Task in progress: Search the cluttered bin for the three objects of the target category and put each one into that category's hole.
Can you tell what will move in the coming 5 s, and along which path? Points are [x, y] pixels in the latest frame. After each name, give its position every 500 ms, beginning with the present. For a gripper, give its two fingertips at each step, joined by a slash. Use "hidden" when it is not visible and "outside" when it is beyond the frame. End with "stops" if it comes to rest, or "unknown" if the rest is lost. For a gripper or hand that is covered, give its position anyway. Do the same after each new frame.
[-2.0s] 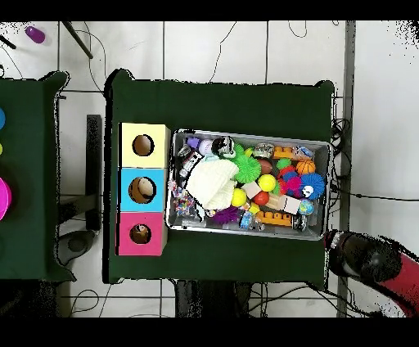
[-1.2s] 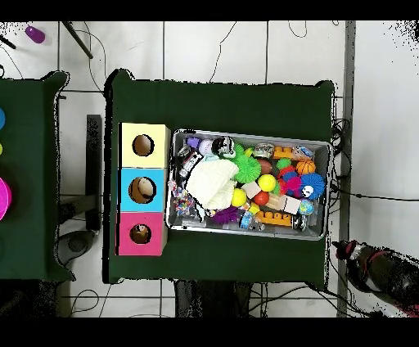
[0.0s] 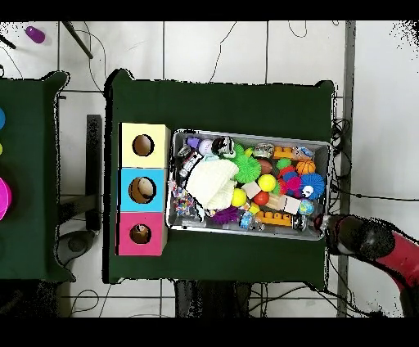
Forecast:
gripper: [315, 220]/[327, 223] [312, 216]/[323, 220] [312, 215]/[323, 218] [311, 214]/[322, 217] [312, 215]/[323, 218] [314, 212]/[326, 215] [311, 202]/[323, 204] [302, 192]/[315, 195] [300, 190]/[312, 193] [301, 191]/[313, 194] [302, 202]/[314, 205]

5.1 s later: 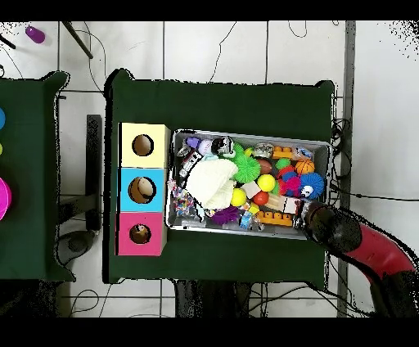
gripper: [302, 202]/[314, 205] [300, 209]/[312, 212] [303, 207]/[315, 211] [305, 206]/[317, 210] [308, 203]/[319, 207] [310, 192]/[322, 196] [309, 182]/[321, 185] [307, 173]/[319, 177] [305, 172]/[317, 175] [307, 173]/[318, 176] [306, 176]/[318, 179]

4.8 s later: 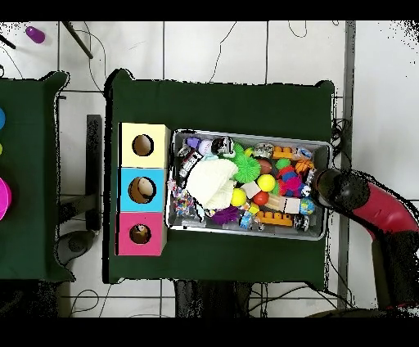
blue spiky ball: [312, 186] [311, 187] [312, 187] [313, 186] [309, 188] [300, 193] [290, 200] [280, 211] [269, 218] [268, 220] [270, 222]
gripper: [307, 175]/[318, 178] [304, 182]/[316, 186] [309, 187]/[321, 191] [317, 186]/[317, 186] [312, 186]/[312, 186] [301, 195]/[301, 195] [293, 201]/[293, 201] [283, 212]/[283, 212] [272, 218]/[272, 218] [270, 221]/[270, 221] [271, 223]/[271, 223]

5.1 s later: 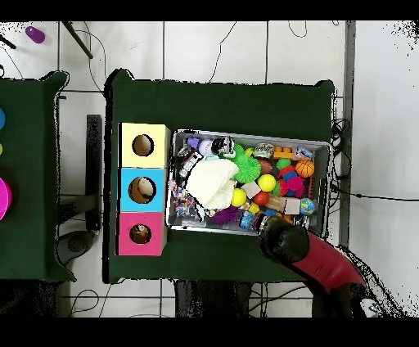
blue spiky ball: [270, 222] [272, 225] [277, 206] hidden hidden hidden hidden [253, 153] [251, 152] [246, 162] [253, 170]
gripper: [272, 224]/[272, 224] [281, 222]/[281, 222] [277, 204]/[277, 204] [275, 182]/[275, 182] [284, 160]/[284, 160] [279, 154]/[279, 154] [263, 148]/[263, 148] [257, 149]/[257, 149] [254, 150]/[254, 150] [243, 164]/[243, 164] [262, 171]/[262, 171]

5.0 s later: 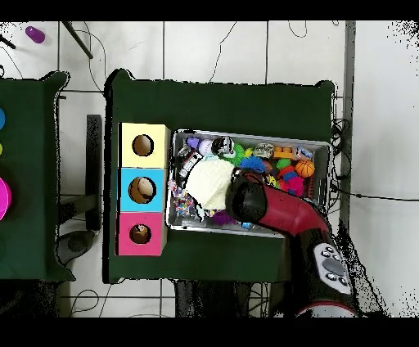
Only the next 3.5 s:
blue spiky ball: [253, 170] [284, 178] [288, 178] [283, 177] [269, 178] [251, 182] [244, 189] [247, 194]
gripper: [255, 171]/[255, 171] [298, 180]/[298, 180] [299, 175]/[299, 175] [296, 172]/[296, 172] [275, 169]/[275, 169] [256, 176]/[256, 176] [245, 184]/[245, 184] [248, 189]/[248, 189]

